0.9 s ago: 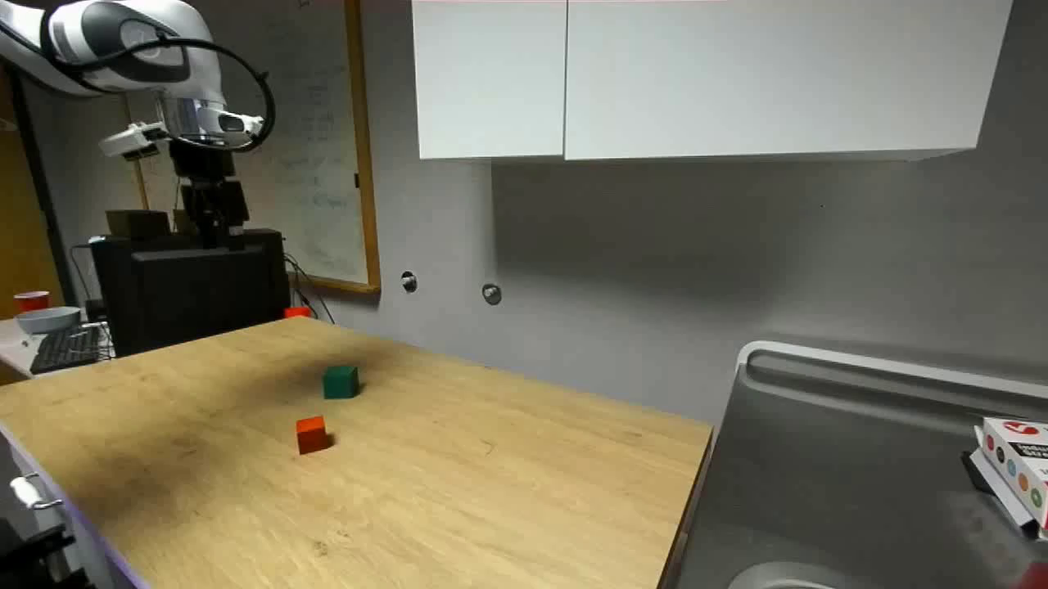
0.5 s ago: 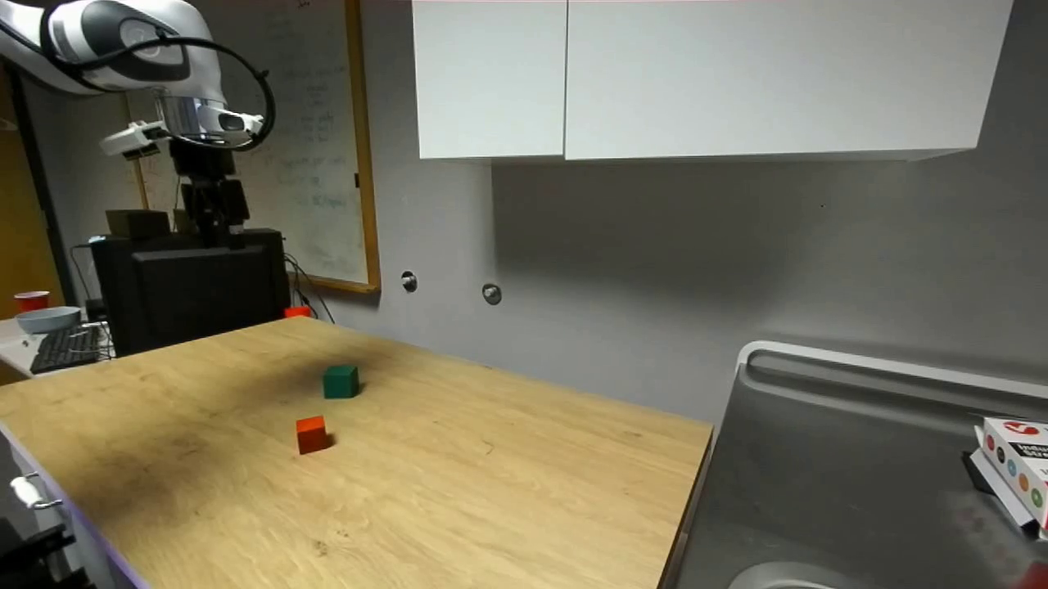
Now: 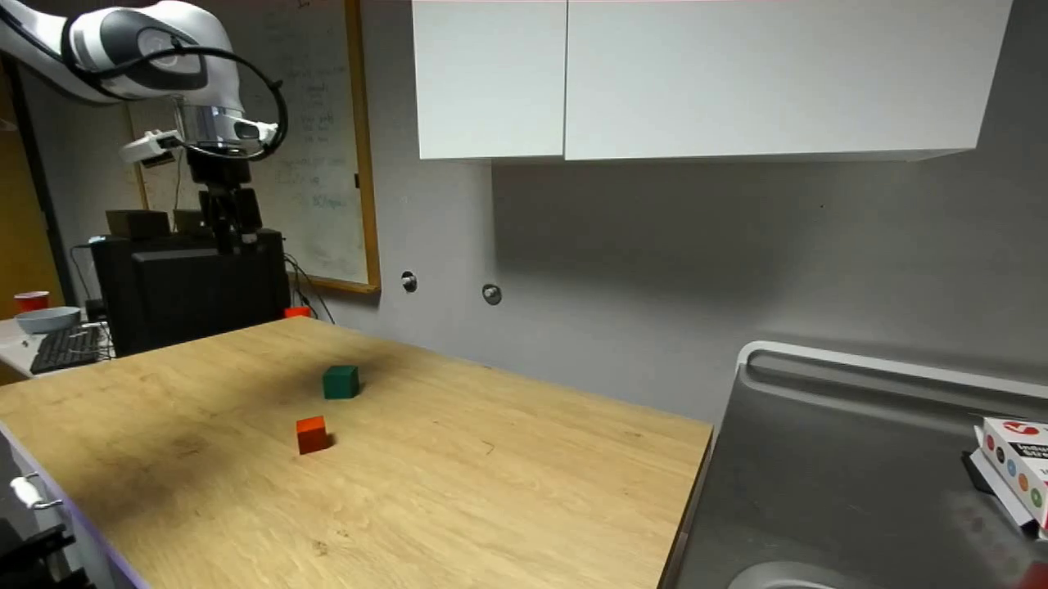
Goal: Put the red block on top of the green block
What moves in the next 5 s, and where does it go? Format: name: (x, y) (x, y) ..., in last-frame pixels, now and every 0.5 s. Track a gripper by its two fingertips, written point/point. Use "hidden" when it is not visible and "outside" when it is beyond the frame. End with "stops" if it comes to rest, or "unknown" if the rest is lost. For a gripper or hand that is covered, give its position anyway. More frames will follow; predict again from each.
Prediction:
red block: (311, 435) (311, 435) (311, 435) (311, 435) (311, 434) (328, 420) (346, 376) (339, 361) (327, 351) (326, 351) (331, 359)
gripper: (249, 255)/(226, 253) (289, 318)/(279, 303) (299, 393)/(303, 368) (292, 433)/(304, 407) (287, 444)/(298, 425) (307, 428)/(312, 416) (334, 386)/(333, 378) (324, 353)/(320, 347) (311, 350)/(306, 346) (313, 358)/(308, 353) (319, 363)/(313, 358)

